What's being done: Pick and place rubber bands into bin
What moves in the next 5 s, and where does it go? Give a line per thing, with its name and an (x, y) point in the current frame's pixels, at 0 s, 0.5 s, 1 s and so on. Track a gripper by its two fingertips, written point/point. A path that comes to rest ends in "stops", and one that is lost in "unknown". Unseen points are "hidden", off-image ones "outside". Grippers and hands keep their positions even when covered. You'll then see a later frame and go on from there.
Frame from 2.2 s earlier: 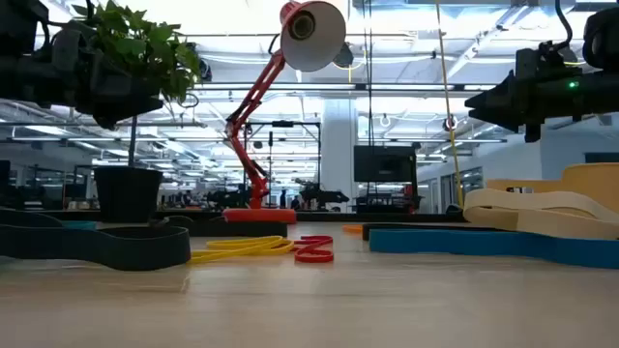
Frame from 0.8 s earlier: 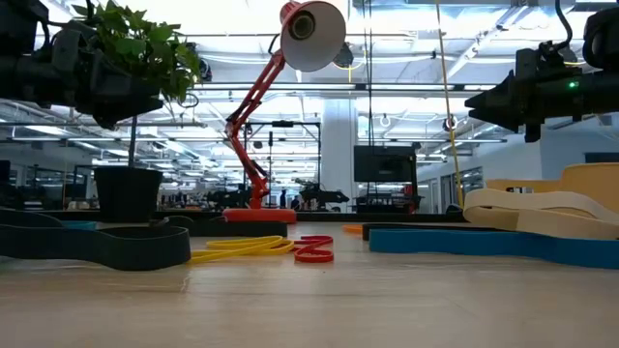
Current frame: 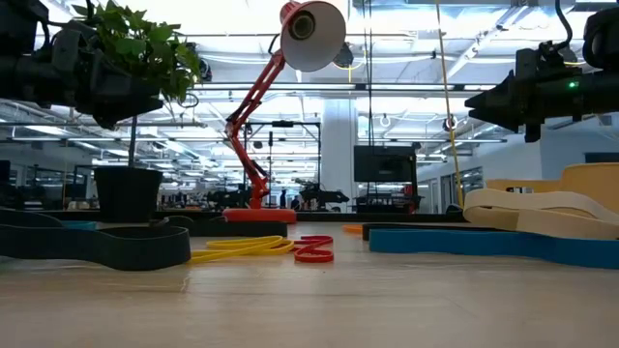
robot's right gripper: (464, 110)/(468, 119) (464, 110)/(468, 119) (464, 110)/(468, 117) (466, 89)/(469, 96) (456, 53)/(455, 58) (465, 67)/(450, 70) outside/(580, 134) outside outside outside outside

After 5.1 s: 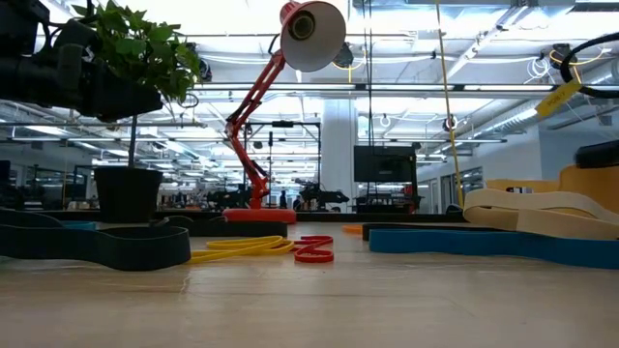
thin teal rubber band: hidden (548, 112) (409, 34) (480, 106) (554, 182) hidden hidden hidden hidden hidden hidden
robot's right gripper: outside (503, 107)/(503, 107) (416, 37)/(416, 37) (489, 103)/(489, 103) (569, 175)/(569, 175) (579, 191)/(581, 191) (570, 189)/(586, 186) (497, 151)/(512, 158) outside outside/(398, 12) (515, 34)/(489, 54)

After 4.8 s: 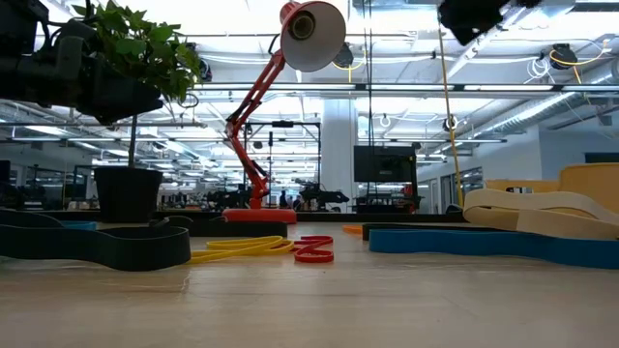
wide beige rubber band: (545, 213) (545, 213) (545, 213) (545, 211) (532, 188) (475, 87) (453, 33) (454, 18) (452, 8) hidden (443, 48)
robot's right gripper: (463, 4)/(445, 22) (551, 129)/(522, 139) (559, 191)/(533, 195) (582, 206)/(559, 211) (589, 219)/(587, 219) (497, 67)/(496, 67) outside outside outside outside (455, 7)/(455, 7)

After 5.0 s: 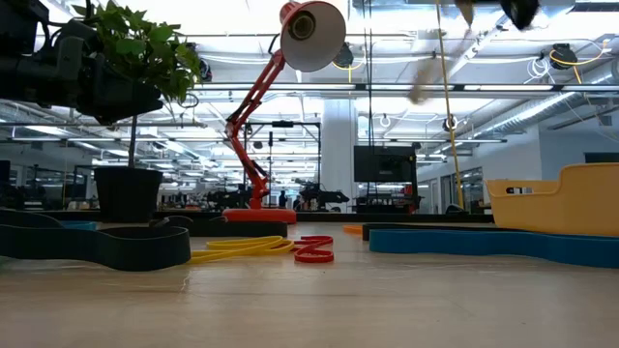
wide beige rubber band: (443, 48) (538, 132) (568, 159) (585, 165) (581, 184) hidden hidden hidden hidden hidden hidden
robot's right gripper: (455, 7)/(455, 7) (524, 113)/(524, 113) (562, 138)/(562, 138) (580, 142)/(580, 142) (576, 145)/(582, 143) (547, 145)/(561, 142) (458, 15)/(447, 41) outside/(598, 140) outside outside outside

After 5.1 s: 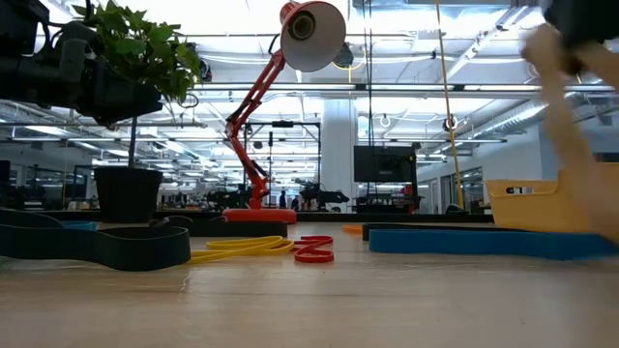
wide beige rubber band: (586, 132) (565, 129) (543, 126) (544, 146) (566, 179) hidden hidden hidden hidden hidden hidden
robot's right gripper: (561, 50)/(560, 51) outside (441, 26)/(441, 26) (541, 122)/(541, 122) (581, 169)/(582, 169) (573, 166)/(584, 163) (451, 83)/(456, 97) outside (391, 83)/(386, 90) (407, 190)/(404, 190) (429, 227)/(426, 224)

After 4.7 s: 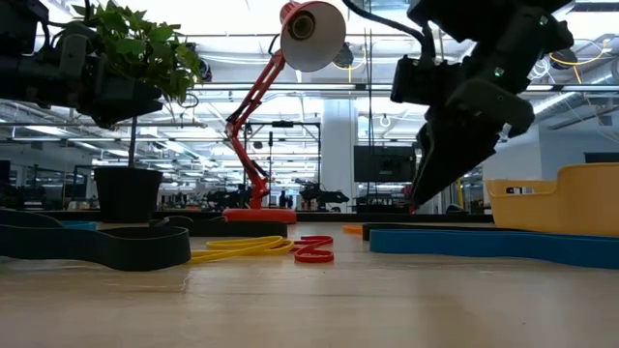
black rubber band: (435, 232) (435, 232) (435, 232) (413, 126) (427, 37) (495, 109) (559, 171) (571, 194) hidden hidden hidden
robot's right gripper: (415, 200)/(411, 199) (432, 239)/(429, 236) (433, 235)/(433, 235) (402, 101)/(402, 101) (412, 27)/(413, 27) (476, 81)/(476, 81) (564, 152)/(564, 152) (594, 181)/(596, 180) (580, 180)/(591, 177) (457, 88)/(463, 105) outside/(405, 2)

